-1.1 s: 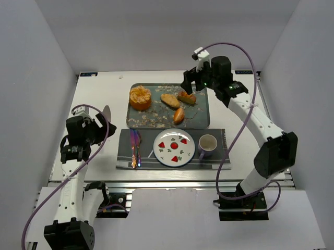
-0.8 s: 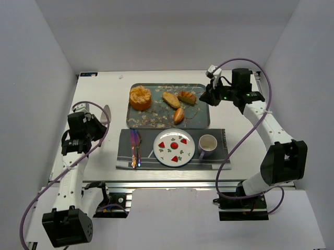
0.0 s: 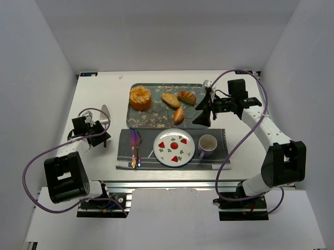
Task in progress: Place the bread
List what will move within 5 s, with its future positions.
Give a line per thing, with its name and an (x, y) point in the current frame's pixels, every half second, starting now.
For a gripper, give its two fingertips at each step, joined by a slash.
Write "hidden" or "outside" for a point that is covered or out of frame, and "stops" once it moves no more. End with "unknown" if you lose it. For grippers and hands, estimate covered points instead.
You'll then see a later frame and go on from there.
metal cake server: (105, 121) (105, 121) (105, 121) (120, 109) (144, 93) (148, 105) (150, 114) (145, 113) (142, 114) (138, 115) (135, 110)
robot's left gripper: (104, 140)/(110, 136) (106, 141)/(112, 137) (107, 138)/(110, 136) (107, 130)/(108, 129) (150, 119)/(151, 118) (151, 126)/(152, 125) (147, 128)/(148, 127) (142, 126)/(143, 125) (137, 130)/(139, 129) (134, 132)/(136, 132) (135, 128)/(136, 127)
robot's right gripper: (192, 121)/(195, 109) (193, 122)/(196, 110) (194, 121)/(197, 109) (195, 120)/(199, 109) (199, 108)/(199, 108) stops

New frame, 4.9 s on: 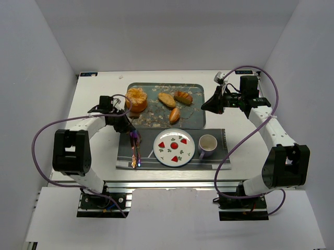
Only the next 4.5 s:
large round orange bread: (136, 100) (141, 93) (142, 90) (153, 97) (171, 130) (171, 138) (169, 140) stops
metal cake server: (134, 112) (138, 106) (139, 104) (148, 112) (162, 143) (158, 149) (146, 142) (132, 128) (99, 109) (106, 118)
robot's left gripper: (133, 130)/(135, 129) (137, 125)/(138, 124) (136, 125)/(137, 125) (143, 137)/(144, 137) (153, 167)/(154, 167) (148, 170)/(150, 170) (138, 179)/(140, 179) (135, 154)/(136, 153) (108, 128)/(109, 127) (107, 138)/(112, 134)

